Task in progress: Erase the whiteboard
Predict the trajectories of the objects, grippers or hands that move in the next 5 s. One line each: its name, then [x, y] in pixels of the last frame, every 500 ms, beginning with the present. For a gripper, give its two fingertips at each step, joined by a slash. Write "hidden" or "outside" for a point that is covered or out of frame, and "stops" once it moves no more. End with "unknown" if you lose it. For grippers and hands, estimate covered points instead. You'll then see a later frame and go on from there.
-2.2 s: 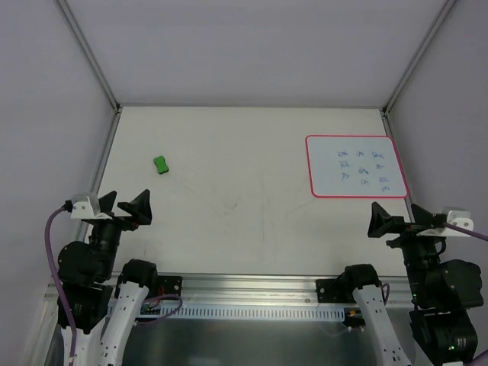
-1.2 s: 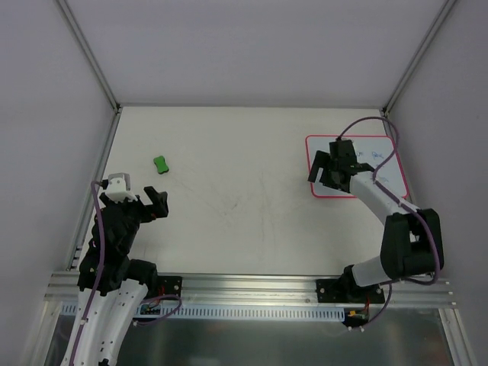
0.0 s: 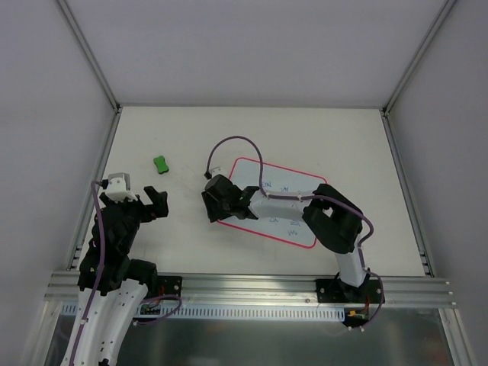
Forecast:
pink-framed whiteboard: [271, 203] [271, 203] [271, 203] [252, 198] [244, 195] [242, 194] stops
green eraser: [161, 165] [161, 165] [161, 165] [161, 165] [161, 165] [161, 165] [161, 165] [161, 165] [160, 165] [186, 167] [215, 173]
robot's left gripper: [136, 196]/[164, 192] [136, 196]/[164, 192] [136, 196]/[164, 192] [137, 196]/[164, 193] [144, 193]/[171, 187] [141, 170]/[165, 158] [146, 161]/[162, 153] [151, 165]/[164, 160] [156, 163]/[160, 162] [180, 159]/[183, 158] [216, 171]/[219, 171]
robot's right gripper: [210, 214]/[221, 210] [292, 195]/[307, 198] [318, 214]/[331, 221] [292, 203]/[299, 206] [291, 203]/[293, 204] [291, 203]/[292, 203] [291, 203]/[291, 203] stops

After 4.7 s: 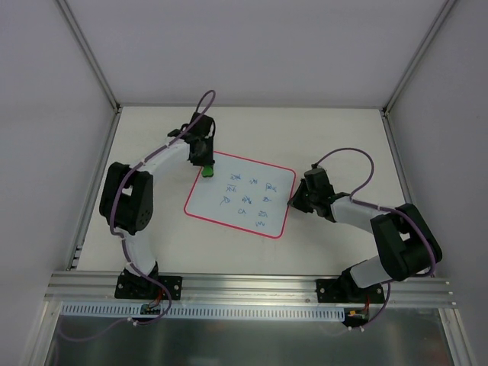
green eraser: [207, 169] [225, 176] [249, 183] [229, 187] [212, 186] [244, 195] [220, 196] [205, 197] [229, 203] [255, 211] [254, 212]
robot's left gripper: [206, 164]/[209, 164] [222, 170]/[225, 171] [263, 185]/[266, 186] [233, 184]/[236, 185] [211, 182]/[214, 182] [257, 197]/[260, 198] [229, 198]/[232, 199] [202, 194]/[205, 194] [241, 201]/[244, 202] [241, 207]/[244, 207] [228, 209]/[232, 209]

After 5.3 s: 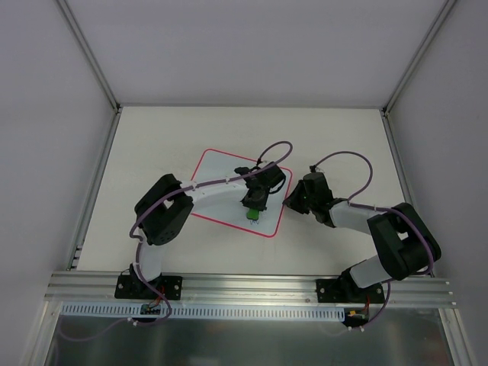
pink-framed whiteboard: [236, 192] [236, 191] [235, 190] [234, 190] [233, 191] [231, 194] [224, 198] [220, 197] [216, 197] stops
green eraser: [253, 212] [249, 201] [252, 184] [259, 185] [261, 199] [250, 214] [239, 222] [237, 219] [234, 217] [226, 215] [231, 217]
robot's left gripper: [255, 208]/[258, 209] [250, 196]/[253, 197] [248, 173]/[251, 174] [270, 183]/[272, 185] [262, 196]/[265, 197] [252, 212]/[255, 213] [239, 217]/[242, 218] [237, 216]/[240, 217] [237, 213]/[240, 214] [219, 207]/[223, 208] [234, 215]/[237, 215]
robot's right gripper: [284, 202]/[285, 202] [283, 201]/[284, 202] [280, 201]/[281, 202] [280, 201]/[281, 202] [280, 201]/[281, 202] [280, 201]/[281, 202] [278, 201]/[280, 202] [272, 199]/[275, 201] [269, 194]/[269, 194] stops

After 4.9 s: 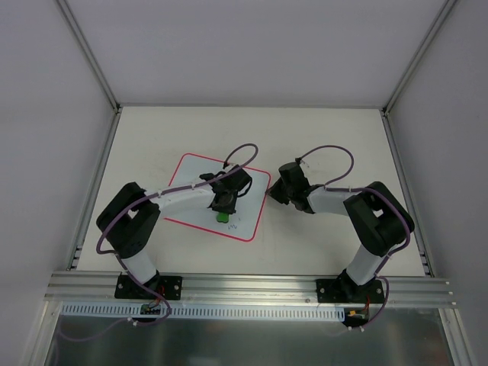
pink-framed whiteboard: [215, 197] [215, 197] [215, 197] [215, 198] [214, 199] [214, 199] [214, 199] [217, 199] [221, 199] [226, 201] [226, 201]
green eraser: [223, 214] [245, 223] [238, 221] [234, 221] [235, 225] [209, 217] [232, 209] [229, 204] [191, 186] [156, 159] [154, 160]
robot's left gripper: [225, 210]/[228, 211] [246, 221]/[249, 221] [214, 214]/[217, 214] [242, 220]/[245, 221] [235, 224]/[239, 224] [203, 215]/[206, 215] [229, 202]/[233, 202] [250, 206]/[253, 207] [187, 180]/[190, 180] [153, 155]/[156, 154] [145, 161]/[160, 155]
robot's right gripper: [268, 193]/[268, 193] [269, 193]/[269, 193] [269, 193]/[269, 193] [270, 193]/[270, 193] [270, 193]/[270, 193] [270, 193]/[270, 193] [270, 192]/[270, 192] [273, 193]/[273, 193] [276, 193]/[276, 193] [280, 189]/[289, 197] [296, 203]/[318, 212]

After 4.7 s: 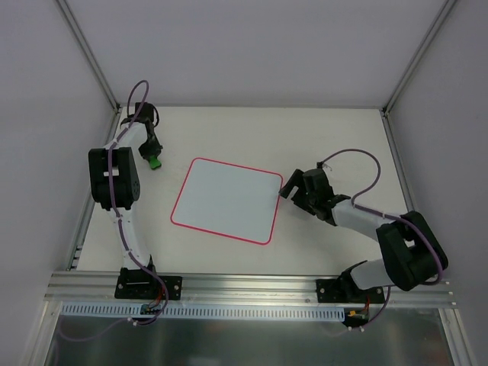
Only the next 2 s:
robot's left gripper: [151, 158]/[154, 157] [142, 165]/[163, 156] [104, 147]/[133, 134] [94, 190]/[128, 183] [84, 206]/[119, 199]
robot's right gripper: [282, 191]/[300, 202] [306, 196]/[331, 204] [355, 181]/[387, 187] [385, 194]/[422, 199] [396, 205]/[433, 210]

